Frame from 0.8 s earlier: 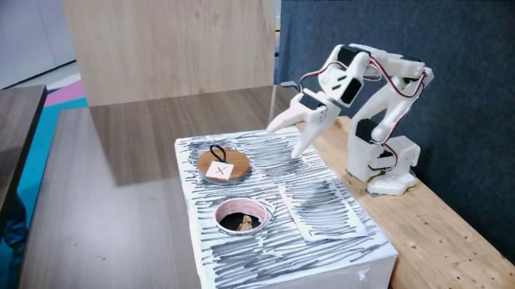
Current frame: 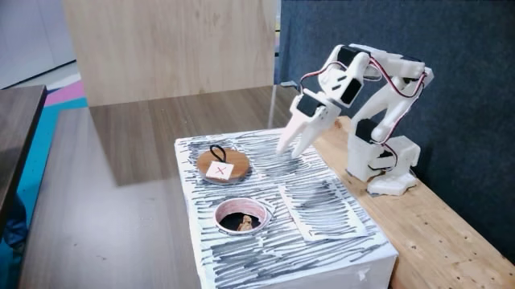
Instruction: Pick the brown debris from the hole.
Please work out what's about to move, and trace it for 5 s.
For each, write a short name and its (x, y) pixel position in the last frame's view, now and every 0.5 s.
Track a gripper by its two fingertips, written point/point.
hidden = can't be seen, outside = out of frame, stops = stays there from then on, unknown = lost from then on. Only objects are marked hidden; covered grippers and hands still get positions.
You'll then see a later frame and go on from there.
brown debris lump: (245, 225) (245, 225) (245, 225) (245, 225) (245, 225) (245, 225) (247, 225) (248, 224) (244, 208) (230, 142) (245, 118)
gripper: (289, 157)/(281, 154) (289, 163)/(280, 161) (274, 168)/(265, 166) (252, 187)/(240, 188) (256, 214)/(244, 217) (256, 232)/(245, 238) (254, 232)/(242, 238) (251, 228)/(250, 229) (236, 212)/(234, 212) (225, 123)/(223, 123) (252, 102)/(250, 101)

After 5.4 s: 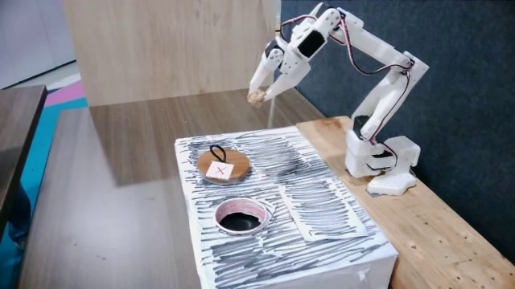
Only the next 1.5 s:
brown debris lump: (257, 98) (245, 162) (241, 188) (241, 189)

